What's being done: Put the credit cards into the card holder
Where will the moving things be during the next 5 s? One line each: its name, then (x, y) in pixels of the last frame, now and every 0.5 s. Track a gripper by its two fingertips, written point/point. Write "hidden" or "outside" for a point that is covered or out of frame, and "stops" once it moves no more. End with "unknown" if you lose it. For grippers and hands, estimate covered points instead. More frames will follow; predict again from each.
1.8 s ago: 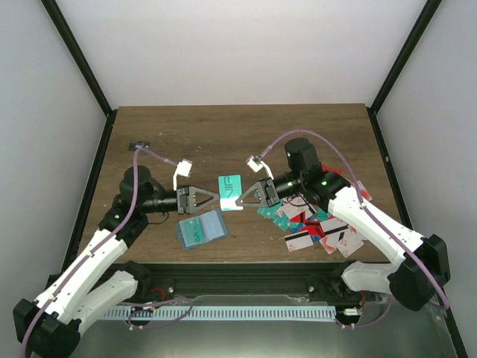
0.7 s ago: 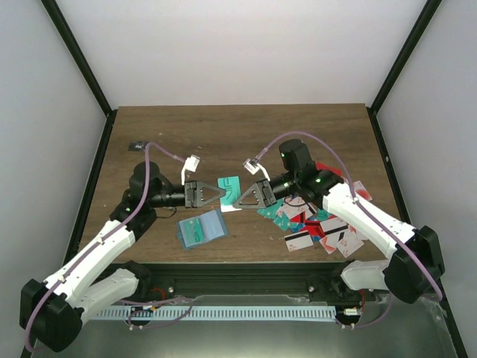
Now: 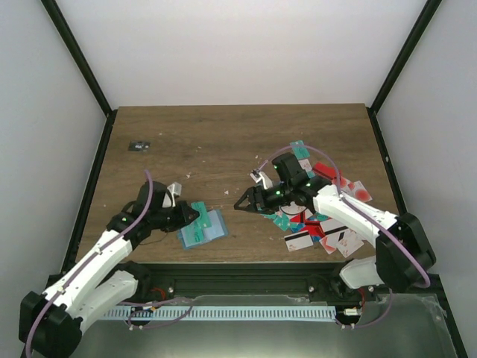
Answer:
teal VIP card: (200, 215) (200, 226) (201, 227) (202, 229) (203, 229) (204, 229) (205, 227) (207, 225) (209, 225) (209, 226) (209, 229)
robot's left gripper: (198, 214)/(199, 214) (199, 224)/(199, 224) (200, 225)/(201, 225) (199, 227)/(199, 226) (202, 228)/(202, 227) (203, 226)/(203, 226) (203, 225)/(204, 225) (205, 223)/(205, 223) (207, 223)/(207, 223) (204, 224)/(204, 224) (204, 231)/(204, 231)
robot's right gripper: (235, 206)/(246, 209) (235, 208)/(245, 211) (235, 210)/(243, 212) (229, 209)/(236, 211) (229, 217)/(234, 218) (224, 220)/(228, 220) stops

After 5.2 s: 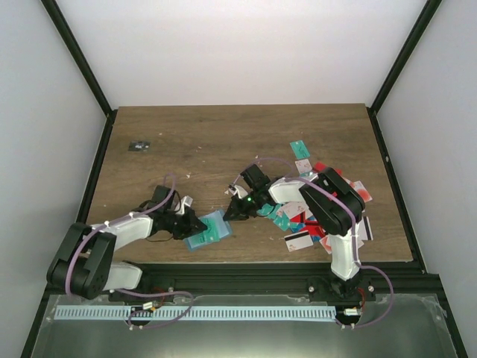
teal VIP card: (209, 230) (209, 228) (210, 225) (211, 225) (211, 225) (212, 225) (213, 223) (215, 222) (218, 221) (219, 221) (215, 221)
robot's left gripper: (206, 228)/(207, 228) (207, 226)/(207, 226) (208, 222)/(208, 222) (209, 222)/(209, 222) (209, 222)/(209, 222) (210, 222)/(210, 222) (213, 220)/(213, 220) (213, 221)/(214, 220) (215, 220)/(215, 220) (212, 221)/(215, 220) (204, 222)/(214, 217)
robot's right gripper: (226, 221)/(226, 221) (226, 221)/(226, 221) (226, 221)/(228, 221) (236, 225)/(238, 225) (233, 228)/(235, 229) (233, 229)/(233, 229) (232, 230)/(232, 230) (232, 228)/(233, 228) (231, 220)/(232, 220) (233, 219)/(234, 219) (241, 218)/(242, 218)

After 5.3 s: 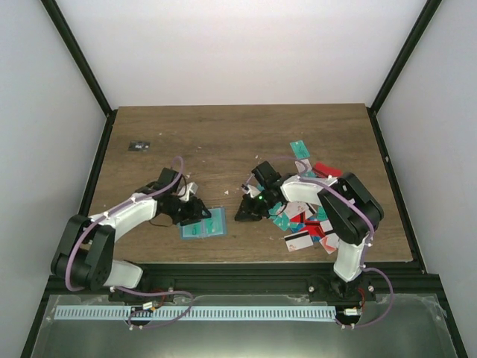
teal VIP card: (212, 222) (212, 222) (213, 222) (212, 223) (211, 224) (206, 225) (199, 225) stops
blue card holder: (203, 223) (203, 223) (203, 223) (209, 224) (217, 224) (216, 225) (211, 225) stops
robot's left gripper: (201, 219)/(210, 216) (202, 222)/(203, 222) (205, 224)/(205, 224) (212, 224)/(213, 224) (217, 221)/(218, 221) (199, 218)/(202, 218) (190, 221)/(196, 220) (199, 220)/(204, 218) (233, 218)/(238, 218) (244, 227)/(249, 227) (235, 230)/(239, 230)
robot's right gripper: (236, 218)/(239, 219) (224, 217)/(228, 218) (220, 220)/(224, 222) (219, 221)/(223, 222) (221, 219)/(226, 221) (205, 221)/(212, 223) (193, 220)/(205, 223) (206, 202)/(220, 204) (280, 221)/(301, 230) (308, 226)/(322, 234) (304, 232)/(310, 236)

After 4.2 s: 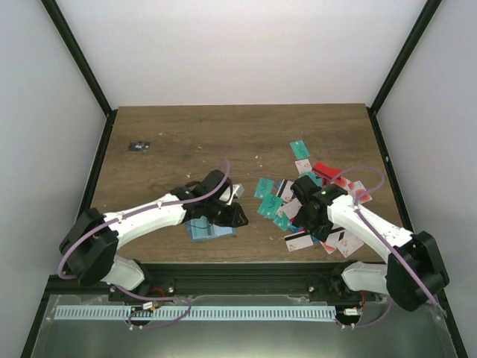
white card with black stripe: (299, 241) (297, 245) (296, 249) (294, 253) (294, 253) (294, 253) (293, 253) (293, 254) (294, 249) (295, 241) (284, 217)
robot's left gripper: (243, 222)/(247, 223) (239, 230)/(244, 230) (233, 232)/(238, 232) (253, 233)/(258, 233) (277, 230)/(281, 231) (281, 235)/(285, 236) (285, 241)/(289, 242) (287, 241)/(291, 242) (288, 250)/(292, 252) (282, 226)/(287, 227) (253, 198)/(259, 197)
robot's right gripper: (301, 225)/(318, 235) (307, 229)/(316, 234) (293, 233)/(299, 237) (294, 243)/(310, 254) (291, 254)/(306, 268) (290, 256)/(303, 270) (289, 257)/(297, 266) (293, 262)/(296, 266) (294, 259)/(295, 260) (291, 248)/(291, 249) (279, 223)/(279, 223)

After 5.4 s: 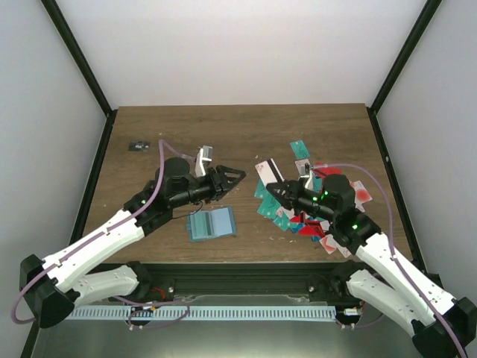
white card with black stripe: (270, 174) (263, 154) (257, 153) (246, 156) (218, 187) (206, 206) (206, 213) (207, 218) (207, 222) stops
robot's left gripper: (239, 180)/(245, 174) (248, 165)/(251, 159) (255, 160)/(256, 157) (250, 158)/(250, 158) (213, 188)/(213, 188) (203, 209)/(203, 209) (204, 217)/(204, 217) (205, 222)/(205, 222) (206, 222)/(207, 222) stops
robot's right gripper: (267, 186)/(267, 186) (262, 167)/(262, 168) (259, 168)/(259, 168) (256, 171)/(257, 176) (251, 177)/(260, 188) (244, 183)/(260, 195) (242, 195)/(258, 207) (239, 201)/(254, 211) (239, 212)/(250, 219) (235, 218)/(243, 222) (230, 222)/(237, 225)

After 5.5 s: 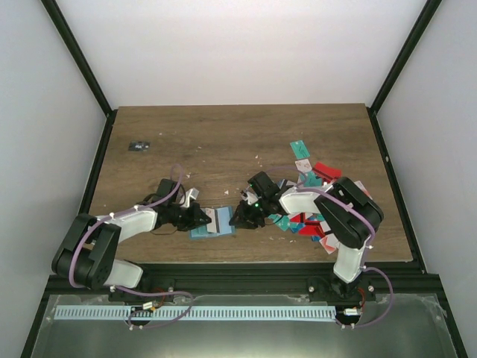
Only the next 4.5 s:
robot's left gripper: (211, 221)/(211, 221) (212, 222)/(212, 222) (214, 221)/(214, 221) (206, 224)/(214, 221) (205, 223)/(213, 221) (206, 223)/(216, 222) (207, 224)/(220, 223) (207, 218)/(229, 217) (188, 214)/(210, 212) (179, 221)/(198, 219)
robot's right gripper: (230, 224)/(235, 226) (229, 224)/(234, 226) (228, 224)/(233, 226) (227, 223)/(231, 224) (222, 218)/(227, 220) (220, 217)/(224, 218) (222, 218)/(225, 220) (227, 217)/(231, 219) (231, 216)/(239, 219) (236, 223)/(245, 227)

